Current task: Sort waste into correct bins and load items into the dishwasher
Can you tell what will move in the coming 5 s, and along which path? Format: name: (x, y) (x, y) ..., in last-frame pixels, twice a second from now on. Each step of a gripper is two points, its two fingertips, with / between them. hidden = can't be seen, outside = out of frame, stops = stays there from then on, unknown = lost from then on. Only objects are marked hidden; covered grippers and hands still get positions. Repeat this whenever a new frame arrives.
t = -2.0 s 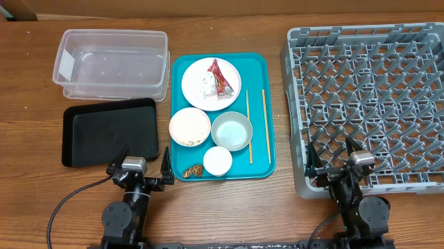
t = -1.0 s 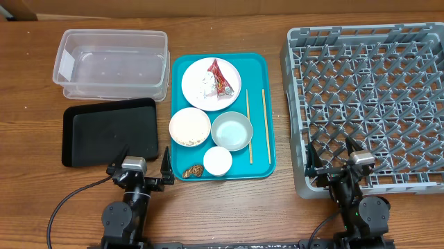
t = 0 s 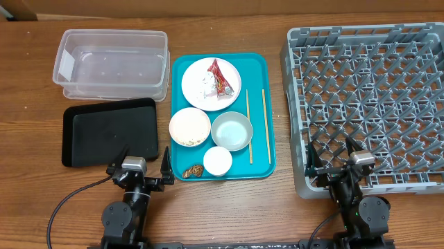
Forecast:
robot's left gripper: (130, 145)/(167, 148) (130, 145)/(167, 148) (127, 147)/(164, 148) (130, 123)/(168, 124) (131, 130)/(169, 131) (148, 84)/(184, 88) (188, 76)/(214, 84) (197, 89)/(212, 94) (205, 91)/(205, 91) (202, 81)/(202, 81) (172, 50)/(172, 50)
robot's right gripper: (310, 143)/(345, 138) (310, 143)/(345, 138) (322, 137)/(359, 135) (313, 124)/(349, 125) (310, 122)/(347, 126) (310, 124)/(346, 127) (310, 125)/(346, 128) (310, 127)/(346, 130) stops

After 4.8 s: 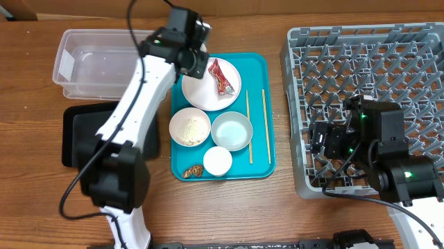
red snack wrapper: (221, 79) (221, 79) (221, 79) (221, 79) (220, 81) (219, 83) (218, 83) (217, 83) (218, 81) (219, 79) (198, 58)
robot's left gripper: (194, 63)/(194, 63) (136, 51)/(136, 51) (131, 66)/(144, 65) (178, 51)/(193, 51) (219, 75)/(235, 77) (218, 86)/(233, 87) (203, 66)/(221, 66) (200, 86)/(217, 85) (210, 88)/(224, 87) (213, 89)/(220, 88) (205, 83)/(205, 83)

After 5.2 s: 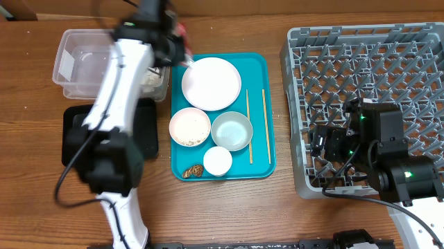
red snack wrapper: (183, 44) (146, 56) (135, 73) hidden hidden (128, 72) stops
white cup: (218, 160) (218, 160) (218, 160) (218, 160) (218, 160) (218, 160) (219, 160) (221, 153) (227, 133) (243, 110) (258, 87)
robot's left gripper: (176, 57)/(176, 57) (133, 65)/(135, 64) (129, 75)/(144, 70) (151, 101)/(172, 97) (160, 119)/(183, 120) (182, 129)/(209, 136) (204, 153)/(212, 156) (208, 159)/(208, 159) (221, 96)/(221, 96) (253, 77)/(253, 77) (253, 80)/(253, 80)
robot's right gripper: (310, 134)/(347, 138) (310, 134)/(347, 138) (310, 134)/(347, 138) (310, 136)/(347, 140) (310, 137)/(347, 141) (310, 136)/(347, 140) (310, 136)/(347, 140) (310, 136)/(347, 140) (326, 102)/(362, 114) (267, 110)/(288, 96) (265, 99)/(285, 78)

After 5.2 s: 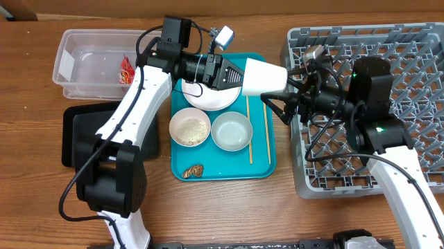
white cup: (264, 78) (263, 80) (263, 84) (272, 95) (280, 106) (398, 98) (420, 144) (419, 147) (417, 147) (418, 147) hidden
robot's left gripper: (253, 80)/(253, 80) (254, 81)/(254, 81) (254, 81)/(254, 81) (254, 81)/(255, 79) (213, 104)/(230, 99) (156, 90)/(181, 88) (155, 90)/(181, 88) (155, 90)/(181, 88) (155, 90)/(181, 88) (153, 92)/(182, 90) (152, 96)/(180, 94)
robot's right gripper: (263, 96)/(282, 76) (261, 102)/(272, 74) (263, 95)/(272, 77) (262, 102)/(270, 87) (284, 110)/(301, 108) (396, 99)/(418, 112) (421, 134)/(439, 152) (414, 128)/(442, 157) (413, 127)/(440, 156) (356, 99)/(377, 118) (265, 106)/(293, 104)

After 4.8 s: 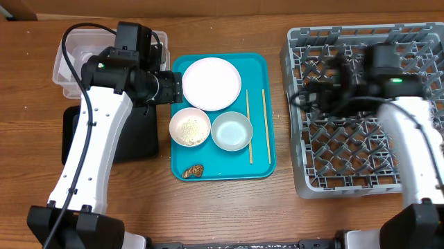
pale grey bowl: (232, 131) (232, 131) (269, 106) (312, 77) (356, 47) hidden hidden hidden hidden hidden hidden
robot's left gripper: (153, 95)/(182, 93) (141, 100)/(170, 96) (136, 101)/(166, 96) (136, 101)/(166, 96) (136, 101)/(166, 96) (136, 100)/(167, 95) (136, 101)/(167, 96) (136, 101)/(167, 96) (135, 101)/(167, 96) (134, 101)/(169, 95) (168, 103)/(198, 101)
robot's right gripper: (286, 103)/(312, 105) (245, 121)/(270, 119) (254, 137)/(256, 137) (272, 105)/(272, 105) (379, 61)/(380, 61) outside outside outside (413, 113)/(425, 119) (379, 83)/(411, 101) (329, 91)/(357, 104)

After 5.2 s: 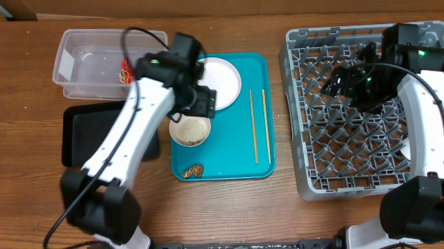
pale pink bowl: (190, 127) (190, 127) (190, 127) (190, 127) (190, 127) (191, 128) (188, 127) (180, 122) (157, 116) (140, 115) (123, 114)
white rice: (190, 131) (190, 131) (190, 131) (190, 131) (190, 131) (191, 132) (188, 131) (180, 127) (157, 123) (139, 131) (122, 139)
robot's left gripper: (182, 110)/(212, 112) (198, 130)/(221, 132) (204, 126)/(224, 128) (204, 131)/(223, 133) (207, 133)/(219, 134) (212, 134)/(212, 134) (208, 131)/(208, 131) (204, 128)/(204, 128) (170, 112)/(170, 112) (145, 110)/(145, 110) (128, 112)/(128, 112)

